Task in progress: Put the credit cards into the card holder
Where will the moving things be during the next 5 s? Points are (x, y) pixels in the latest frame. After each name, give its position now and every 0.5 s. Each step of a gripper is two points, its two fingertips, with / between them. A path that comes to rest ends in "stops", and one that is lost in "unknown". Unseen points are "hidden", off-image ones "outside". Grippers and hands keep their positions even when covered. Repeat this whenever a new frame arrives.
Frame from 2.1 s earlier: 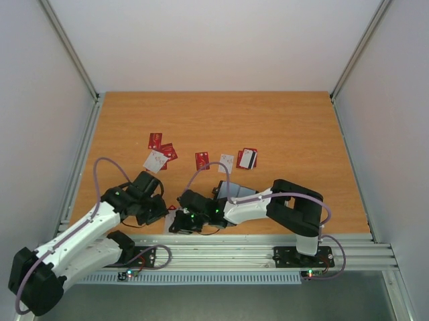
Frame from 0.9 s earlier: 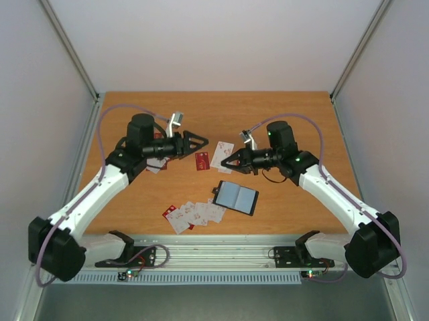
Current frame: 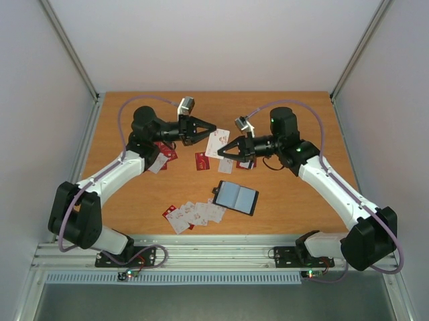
white floral card: (217, 144) (217, 143) (216, 141) (218, 145) (231, 165) (245, 184) (248, 196) (243, 196) (241, 196) (239, 195) (237, 193)
robot's left gripper: (216, 129)/(216, 128) (216, 127)/(216, 127) (213, 127)/(213, 127) (213, 131)/(213, 128) (205, 157)/(210, 153) (210, 180)/(216, 179) (211, 187)/(219, 188) (211, 188)/(221, 190) (213, 190)/(220, 192) (214, 191)/(218, 192) (213, 191)/(215, 192)
robot's right gripper: (219, 153)/(219, 153) (218, 147)/(222, 152) (219, 141)/(220, 143) (221, 142)/(221, 143) (242, 171)/(242, 171) (252, 191)/(253, 191) (250, 195)/(250, 195) (244, 195)/(245, 196) (242, 195)/(242, 195) (240, 195)/(241, 196) (239, 194)/(239, 194)

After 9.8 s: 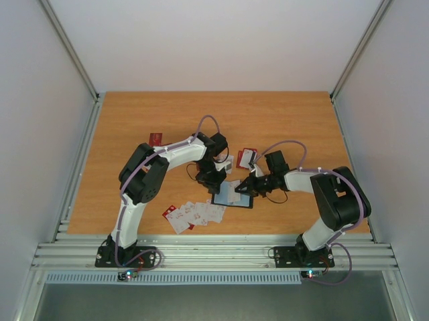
white floral card: (234, 191) (234, 192) (233, 192) (231, 192) (231, 192) (231, 193) (231, 193) (231, 193) (231, 193) (229, 192) (225, 191)
robot's right gripper: (236, 190)/(236, 190) (236, 191)/(236, 191) (235, 191)/(236, 191) (232, 191)/(233, 191) (237, 190)/(241, 192) (241, 193)/(246, 194) (240, 193)/(245, 195) (237, 193)/(243, 194) (235, 191)/(241, 193) (232, 193)/(237, 194) (227, 190)/(232, 191)

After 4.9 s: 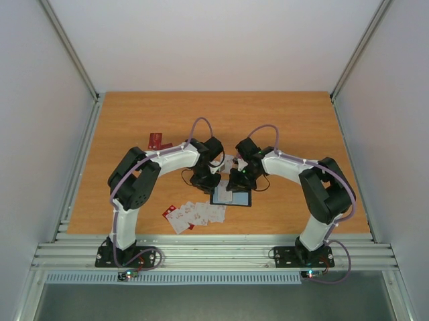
robot's left gripper: (212, 193)/(213, 194) (212, 193)/(213, 194) (215, 190)/(216, 191) (220, 188)/(222, 188) (224, 186)/(226, 186) (217, 180)/(220, 180) (206, 190)/(211, 191) (212, 188)/(216, 190) (210, 186)/(217, 187) (199, 202)/(205, 203) (196, 207)/(202, 209)
robot's right gripper: (227, 190)/(232, 191) (224, 191)/(230, 192) (229, 191)/(234, 192) (237, 191)/(244, 192) (242, 199)/(249, 201) (239, 195)/(245, 197) (236, 192)/(242, 194) (242, 188)/(248, 190) (240, 179)/(248, 182) (227, 212)/(236, 215) (214, 216)/(223, 219)

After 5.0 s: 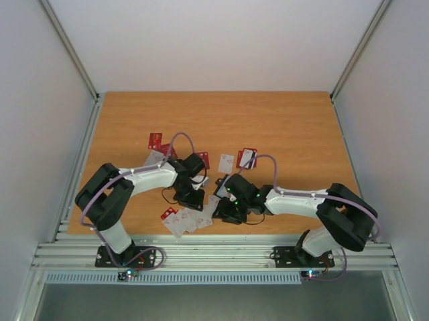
white floral card: (207, 214) (206, 215) (205, 214) (204, 212) (209, 200) (205, 179) (200, 172) (199, 167) (202, 164) (196, 169) (194, 173)
white floral card: (203, 217) (204, 218) (204, 217) (203, 215) (208, 203) (201, 186) (196, 178) (196, 172) (196, 169) (190, 172) (164, 197)
robot's left gripper: (196, 208)/(202, 210) (197, 210)/(203, 212) (197, 210)/(203, 212) (195, 200)/(203, 202) (182, 185)/(197, 185) (181, 187)/(194, 180) (195, 169)/(196, 166) (195, 160)/(195, 160) (196, 156)/(196, 156) (185, 163)/(189, 159) (158, 184)/(177, 173)
robot's right gripper: (213, 216)/(222, 220) (204, 216)/(213, 220) (209, 219)/(210, 220) (206, 215)/(206, 215) (211, 204)/(211, 204) (206, 185)/(206, 185) (201, 178)/(201, 178) (198, 172)/(201, 175) (198, 176)/(199, 176) (195, 178)/(195, 178) (195, 183)/(195, 184)

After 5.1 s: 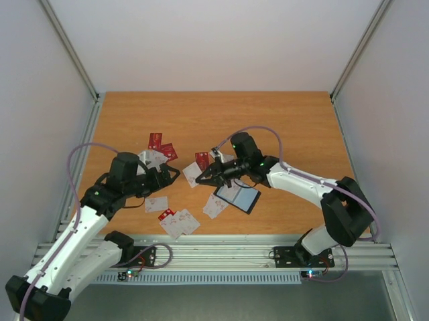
white floral card: (194, 175) (197, 161) (198, 152) (200, 149) (205, 149) (210, 150) (214, 151) (229, 153) (268, 161) (285, 167) (289, 169)
robot's left gripper: (162, 181)/(179, 172) (181, 158)/(186, 149) (191, 146)/(192, 144) (194, 142)/(194, 141) (200, 142)/(200, 142) (206, 141)/(206, 141) (210, 143)/(210, 143) (216, 149)/(217, 144) (217, 181)/(228, 185) (233, 198)/(243, 208) (238, 198)/(248, 210)
robot's right gripper: (196, 181)/(197, 182) (200, 168)/(200, 168) (199, 160)/(199, 160) (198, 148)/(203, 156) (210, 147)/(214, 153) (211, 153)/(214, 156) (214, 151)/(215, 152) (229, 154)/(229, 154) (275, 162)/(275, 162) (287, 168)/(287, 168) (290, 171)/(290, 171)

